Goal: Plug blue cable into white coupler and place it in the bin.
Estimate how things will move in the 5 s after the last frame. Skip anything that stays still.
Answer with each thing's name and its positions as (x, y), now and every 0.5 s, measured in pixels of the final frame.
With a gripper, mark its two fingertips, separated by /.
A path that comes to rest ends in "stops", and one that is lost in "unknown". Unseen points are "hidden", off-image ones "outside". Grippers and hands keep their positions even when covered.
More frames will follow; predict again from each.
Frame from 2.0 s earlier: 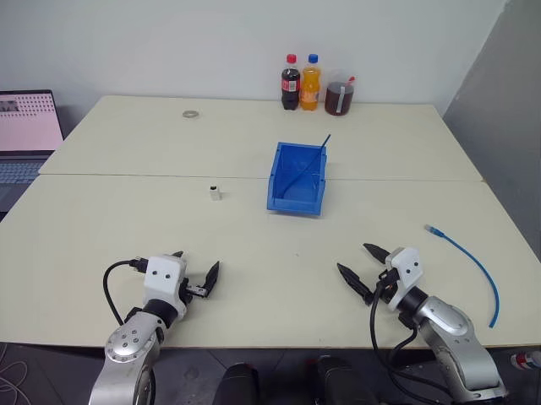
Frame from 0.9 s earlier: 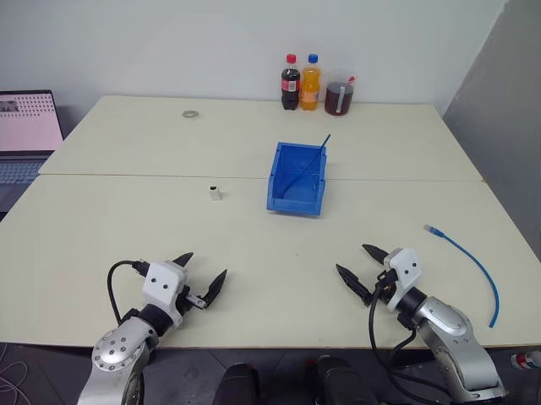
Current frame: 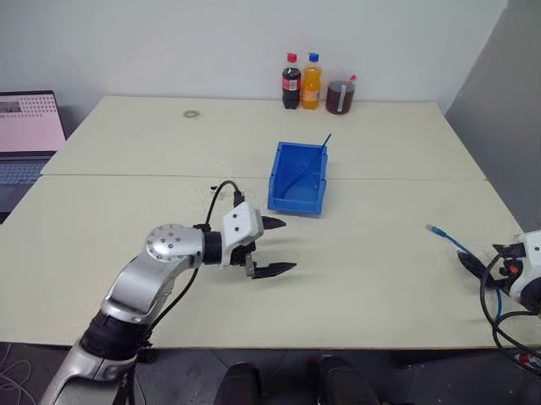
blue network cable: (478, 263) (478, 263) (476, 265) (418, 256) (331, 251) (304, 256) (303, 256) (304, 256) (305, 256) (320, 243) (338, 227)
left gripper: (287, 224)/(297, 264) (299, 224)/(308, 263) (305, 220)/(314, 261) (261, 243)/(271, 280) (213, 254)/(228, 287) (207, 255)/(223, 287) (216, 255)/(231, 284) (230, 258)/(241, 279) (243, 261)/(251, 275) (256, 255)/(262, 264) (268, 246)/(274, 253)
right gripper: (456, 251)/(492, 245) (466, 264)/(476, 262) (472, 267)/(476, 265) (416, 258)/(419, 254) (328, 252)/(332, 248) (301, 261)/(306, 250) (300, 268)/(307, 244) (303, 273)/(311, 242) (307, 278)/(314, 240) (305, 282)/(315, 245) (302, 286)/(315, 253)

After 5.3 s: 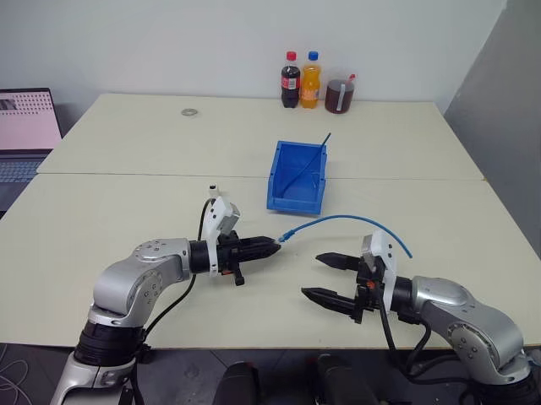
blue network cable: (348, 217) (355, 213) (358, 213) (359, 212) (360, 212) (369, 211) (378, 210) (377, 209) (376, 208) (377, 210) (380, 213)
left gripper: (276, 240)/(281, 246) (277, 244)/(283, 249) (278, 245)/(284, 251) (279, 246)/(285, 252) (279, 244)/(286, 255) (237, 229)/(257, 239) (191, 211)/(225, 217) (195, 206)/(229, 209) (199, 200)/(232, 202) (210, 204)/(233, 206) (224, 212)/(237, 217)
right gripper: (301, 289)/(315, 257) (290, 250)/(305, 234) (284, 242)/(295, 232) (283, 238)/(290, 233) (284, 238)/(289, 233) (295, 236)/(300, 232) (304, 235)/(309, 231) (303, 234)/(309, 230) (303, 233)/(308, 229) (304, 237)/(309, 232) (306, 243)/(311, 238)

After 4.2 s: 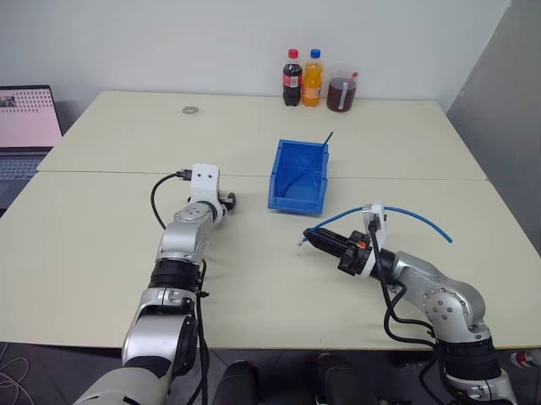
blue network cable: (375, 208) (378, 211) (381, 214) (376, 220) (345, 213) (317, 219) (321, 215) (317, 216) (314, 217) (308, 217) (303, 219)
white coupler: hidden hidden (231, 219) (253, 245) (267, 260) (266, 262) (266, 262) (266, 262) (265, 262) (264, 265) (261, 269)
left gripper: (202, 199)/(230, 199) (215, 207)/(235, 210) (229, 215)/(239, 221) (256, 242)/(261, 253) (270, 256)/(273, 269) (269, 256)/(273, 270) (268, 256)/(272, 271) (268, 257)/(272, 271) (268, 257)/(272, 271) (266, 260)/(271, 273) (265, 263)/(269, 276)
right gripper: (303, 233)/(308, 229) (305, 239)/(310, 234) (306, 246)/(312, 240) (301, 253)/(306, 246) (279, 250)/(282, 242) (259, 254)/(262, 247) (264, 250)/(267, 242) (262, 254)/(265, 246) (261, 258)/(264, 251) (259, 261)/(262, 253) (257, 264)/(260, 256)

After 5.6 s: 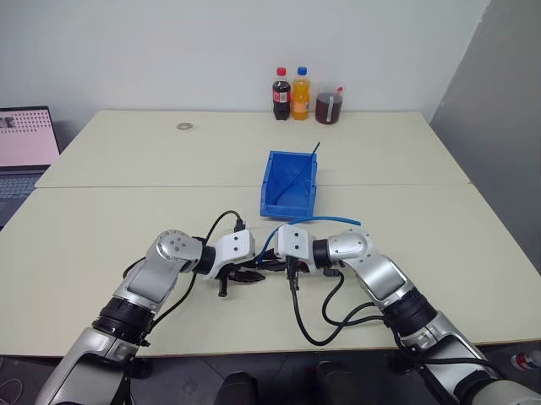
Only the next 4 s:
blue network cable: (297, 221) (292, 224) (289, 224) (288, 225) (294, 221) (314, 205) (353, 155) (332, 153) (318, 158)
white coupler: (259, 272) (257, 274) (257, 275) (259, 277) (261, 275) (267, 259) (285, 202) (290, 190) (303, 192)
left gripper: (262, 266)/(266, 278) (260, 267)/(265, 280) (261, 269)/(265, 282) (262, 270)/(266, 283) (258, 264)/(265, 283) (246, 243)/(259, 275) (240, 205)/(260, 234) (246, 182)/(267, 212) (252, 179)/(273, 209)
right gripper: (254, 266)/(257, 258) (253, 268)/(255, 260) (251, 269)/(254, 261) (252, 271)/(254, 263) (255, 269)/(258, 261) (264, 251)/(267, 244) (290, 187)/(295, 183) (298, 161)/(302, 157) (313, 144)/(336, 132)

